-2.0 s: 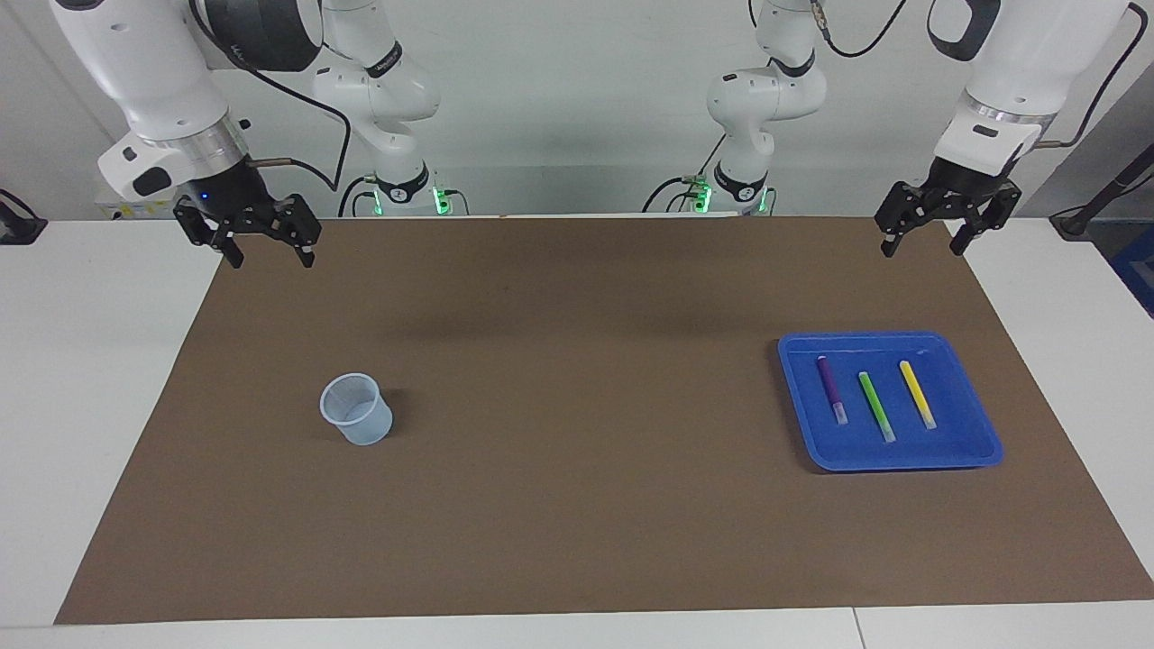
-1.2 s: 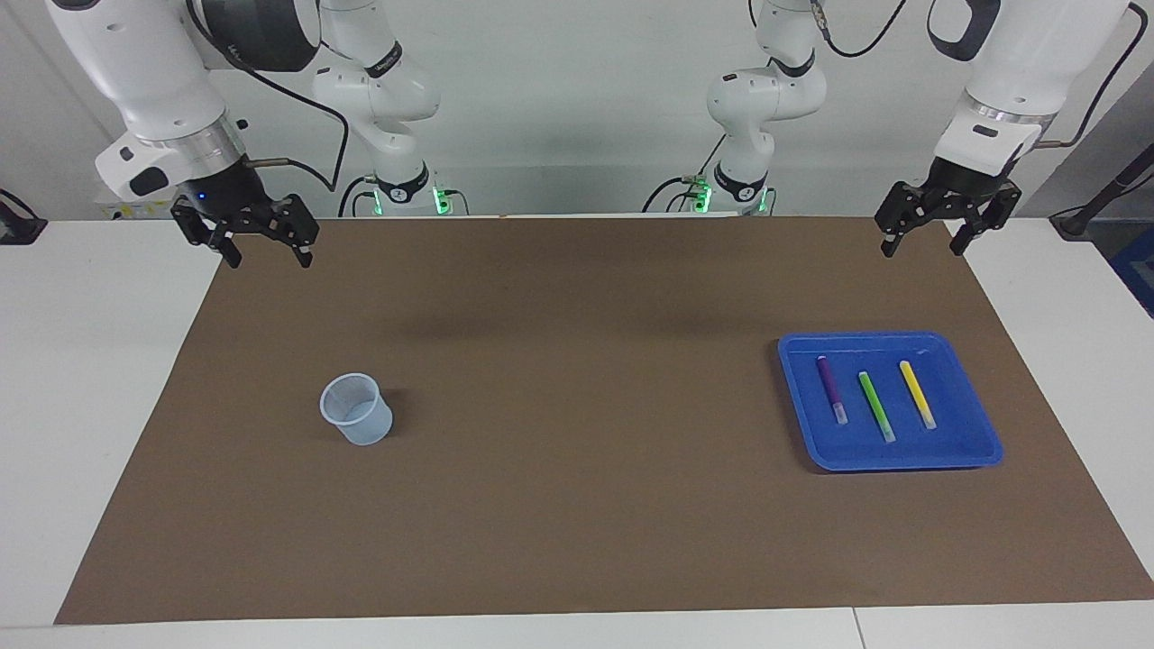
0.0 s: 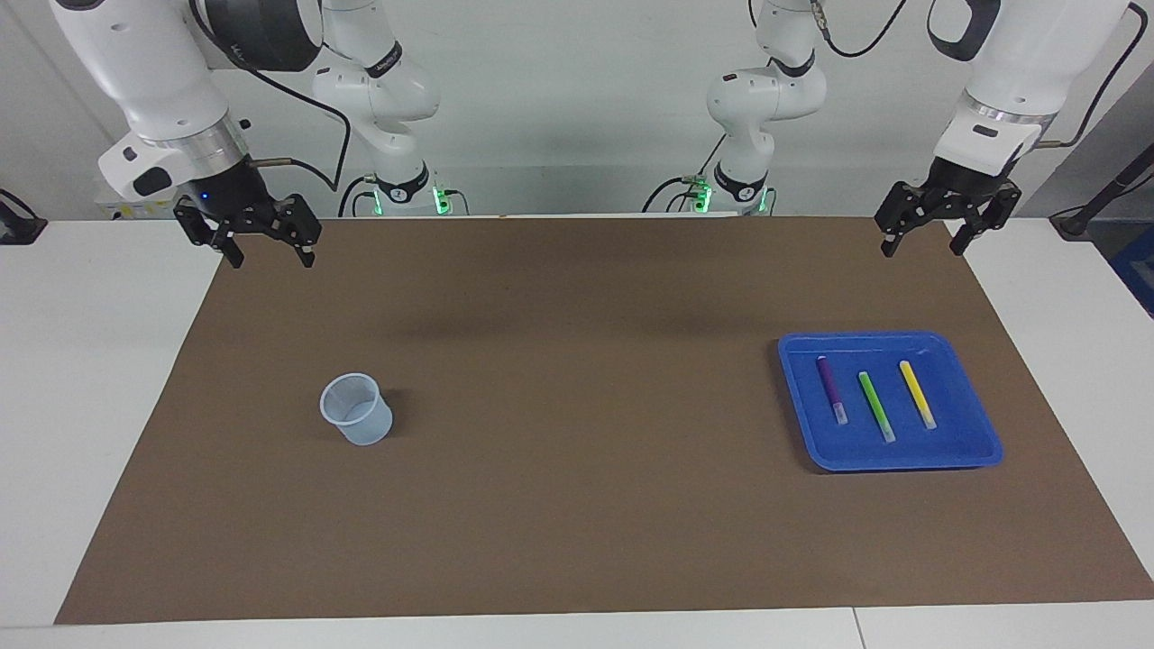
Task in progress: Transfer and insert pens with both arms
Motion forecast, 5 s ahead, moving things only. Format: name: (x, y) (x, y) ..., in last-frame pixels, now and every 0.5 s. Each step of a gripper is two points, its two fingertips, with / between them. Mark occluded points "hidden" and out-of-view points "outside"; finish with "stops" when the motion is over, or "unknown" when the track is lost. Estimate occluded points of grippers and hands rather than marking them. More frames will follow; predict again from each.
robot's left gripper: (891, 252)/(955, 249) (891, 252)/(955, 249) (891, 252)/(955, 249) (891, 252)/(955, 249) (891, 252)/(955, 249) (891, 252)/(955, 249) (892, 252)/(956, 249) (874, 222)/(940, 221) (875, 223)/(941, 222) (885, 220)/(950, 218) (911, 216)/(975, 211)

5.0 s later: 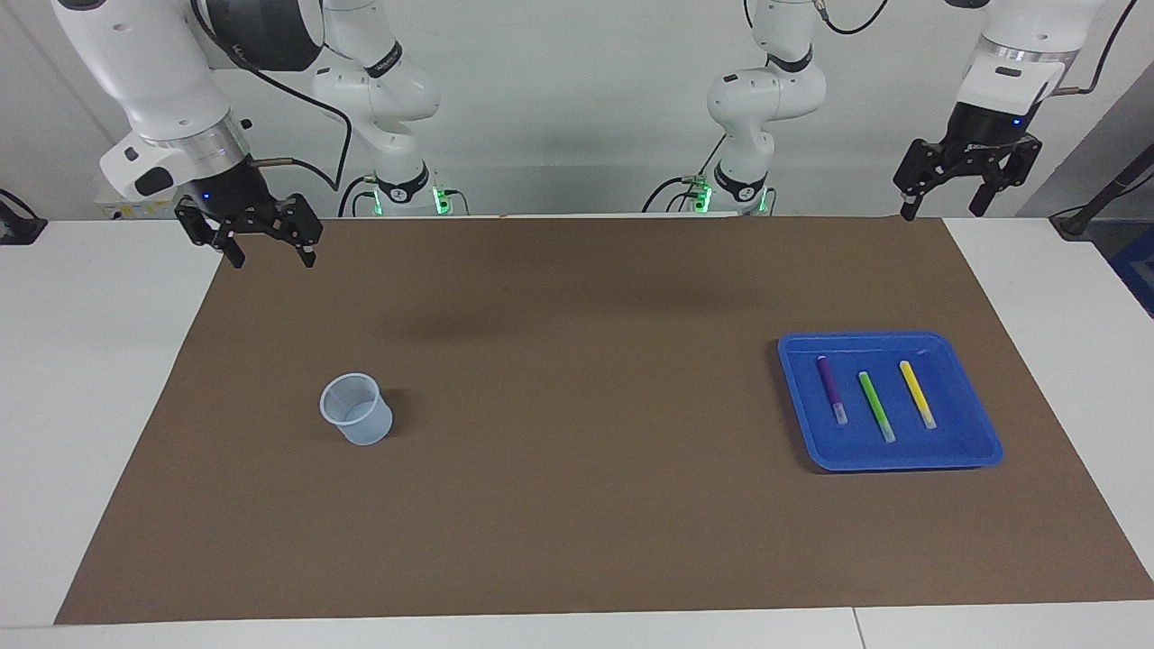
yellow pen: (918, 395) (918, 395) (918, 395) (918, 395) (918, 395) (918, 395) (917, 395) (917, 391) (946, 372) (949, 356) (934, 347)
robot's left gripper: (913, 217)/(977, 212) (928, 269)/(983, 262) (916, 324)/(963, 315) (916, 365)/(961, 356) (926, 398)/(965, 391) (909, 401)/(943, 396) (901, 397)/(927, 394) (908, 391)/(916, 390) (939, 368)/(947, 367) (944, 356)/(952, 354) (930, 348)/(937, 345)
robot's right gripper: (242, 262)/(308, 262) (242, 262)/(308, 262) (242, 262)/(308, 262) (242, 262)/(308, 262) (238, 262)/(304, 262) (247, 257)/(313, 257) (309, 258)/(370, 253) (434, 265)/(487, 267) (520, 275)/(563, 283) (590, 277)/(621, 292) (627, 280)/(644, 294)

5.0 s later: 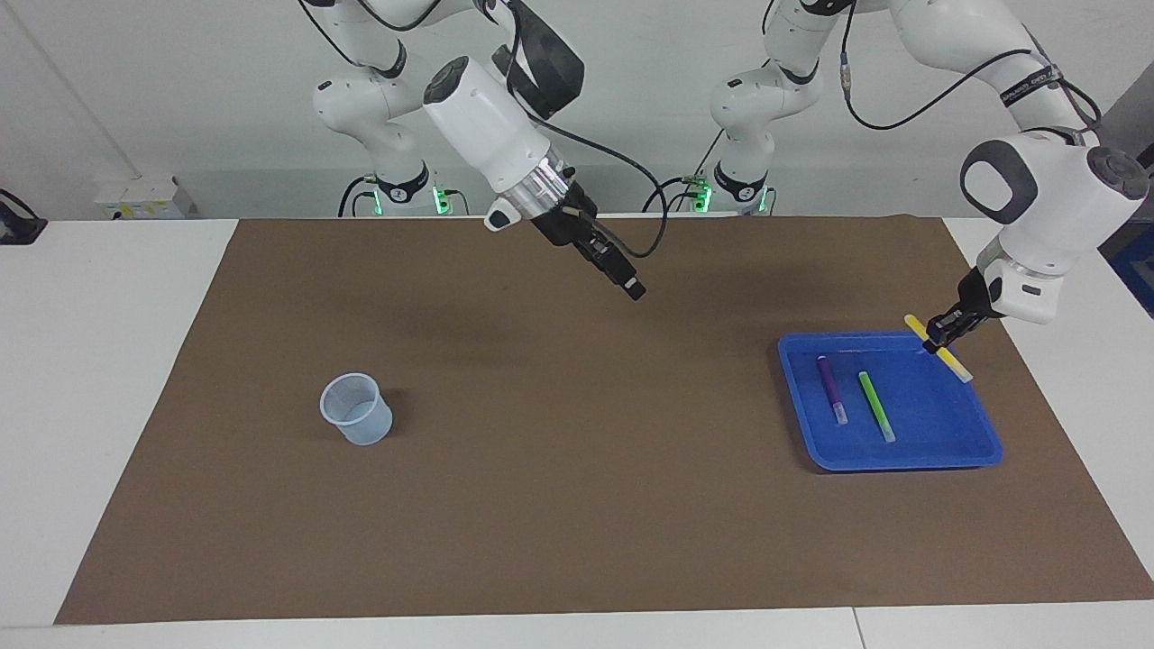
yellow pen: (938, 348) (885, 347) (791, 354) (727, 363) (695, 362) (674, 350) (659, 337) (654, 334) (644, 333) (587, 330) (469, 330)
robot's left gripper: (932, 349)/(939, 346) (885, 348)/(889, 343) (780, 358)/(780, 351) (724, 371)/(721, 363) (696, 373)/(693, 365) (673, 359)/(670, 352) (657, 343)/(655, 336) (653, 341)/(651, 334) (656, 347)/(652, 328) (671, 357)/(663, 317) (702, 359)/(710, 324)
robot's right gripper: (621, 279)/(640, 294) (654, 277)/(668, 294) (661, 276)/(667, 298) (664, 283)/(680, 298) (655, 292)/(675, 302) (639, 307)/(661, 314) (628, 319)/(650, 327) (637, 324)/(644, 327) (632, 326)/(639, 329) (577, 325)/(585, 327) (458, 326)/(468, 328)

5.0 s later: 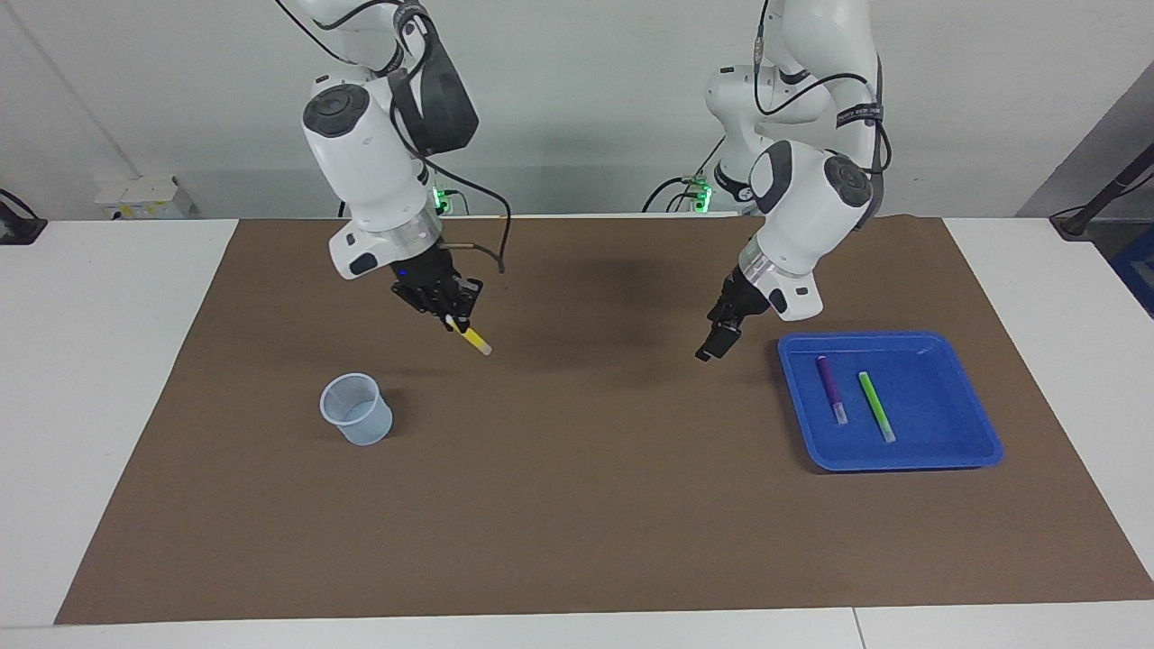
yellow pen: (465, 330) (335, 358) (328, 377) (341, 392) (359, 407) stops
purple pen: (831, 389) (831, 389) (831, 389) (831, 389) (831, 389) (831, 389) (827, 389) (831, 386) (833, 376) (793, 365) (728, 366)
robot's left gripper: (702, 359)/(712, 323) (763, 353)/(793, 332) (842, 357)/(885, 345) (836, 388)/(880, 381) (811, 407)/(849, 402) (804, 402)/(840, 398) (814, 397)/(834, 395) (822, 395)/(830, 394) (842, 382)/(851, 381) (802, 374)/(808, 372) (719, 376)/(722, 371)
robot's right gripper: (453, 327)/(463, 328) (316, 350)/(328, 350) (311, 370)/(324, 369) (321, 382)/(334, 381) (301, 378)/(357, 375) (327, 362)/(386, 359) (420, 332)/(473, 334) (481, 316)/(526, 325) (536, 314)/(568, 330) (583, 311)/(608, 334) (613, 314)/(633, 336)

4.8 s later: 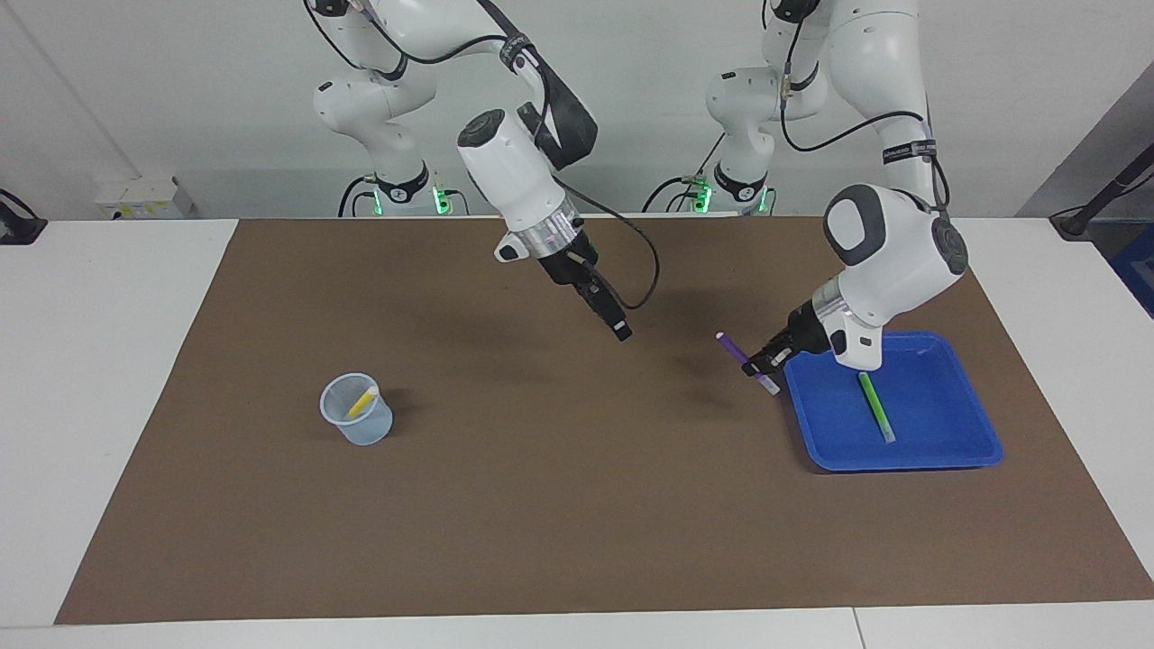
purple pen: (747, 362) (696, 372) (658, 373) (641, 366) (639, 363) (638, 362) (640, 362) (639, 360) (631, 354) (574, 352) (488, 350)
robot's left gripper: (749, 373)/(753, 368) (686, 386)/(687, 380) (667, 387)/(667, 379) (640, 377)/(641, 370) (641, 373)/(641, 366) (640, 372)/(640, 365) (642, 372)/(642, 365) (640, 373)/(640, 360) (657, 379)/(661, 342) (699, 374)/(715, 340) (777, 371)/(816, 353)
robot's right gripper: (605, 314)/(626, 336) (616, 315)/(635, 337) (615, 321)/(633, 342) (611, 329)/(626, 349) (603, 341)/(616, 362) (606, 342)/(618, 360) (614, 349)/(618, 355) (614, 350)/(618, 355) (613, 348)/(618, 353) (553, 350)/(561, 355) (476, 350)/(486, 351)

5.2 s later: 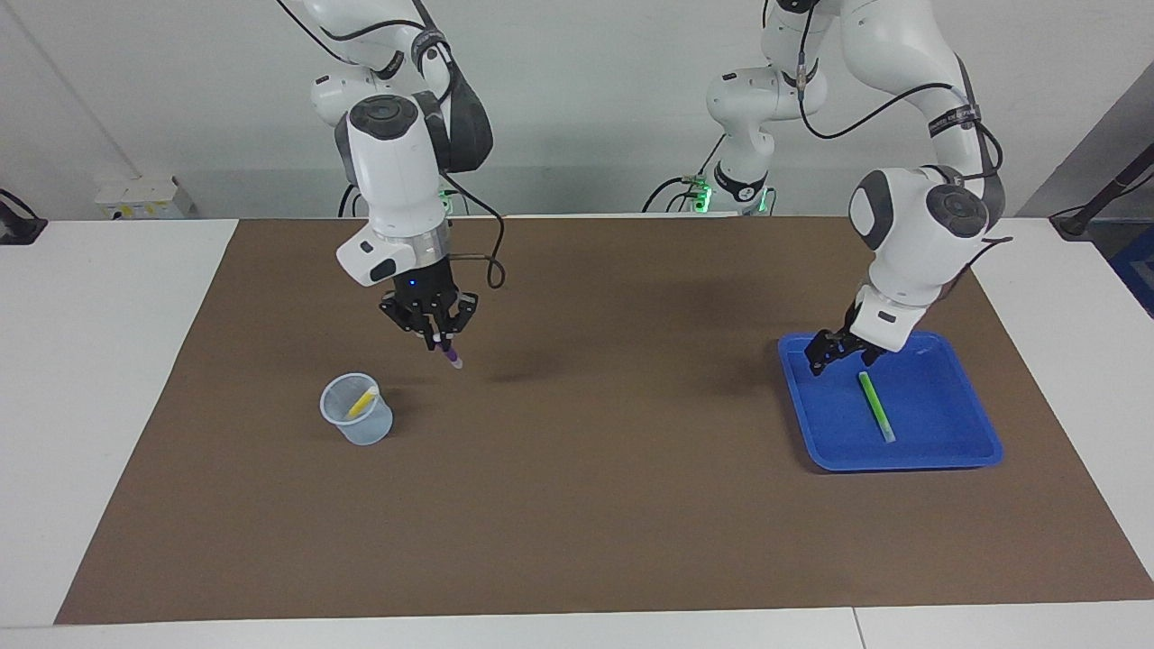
purple pen: (445, 346) (358, 338) (338, 354) (348, 376) (346, 391) (343, 414) stops
green pen: (876, 407) (876, 407) (876, 407) (876, 407) (873, 407) (869, 406) (885, 390) (847, 379) (782, 370) (726, 373) (670, 377)
robot's left gripper: (815, 372)/(862, 362) (852, 387)/(902, 380) (874, 410)/(918, 402) (860, 414)/(898, 408) (863, 416)/(885, 413) (868, 414)/(876, 413) (887, 400)/(895, 399) (871, 385)/(878, 383) (786, 381)/(789, 376) (713, 394)/(712, 387) (673, 395)/(672, 388)
robot's right gripper: (434, 347)/(446, 347) (346, 338)/(359, 336) (328, 354)/(343, 352) (341, 379)/(354, 377) (336, 388)/(350, 385) (309, 387)/(362, 377) (365, 363)/(421, 359) (455, 335)/(502, 340) (534, 325)/(566, 336) (579, 327)/(596, 346) (594, 327)/(610, 345)

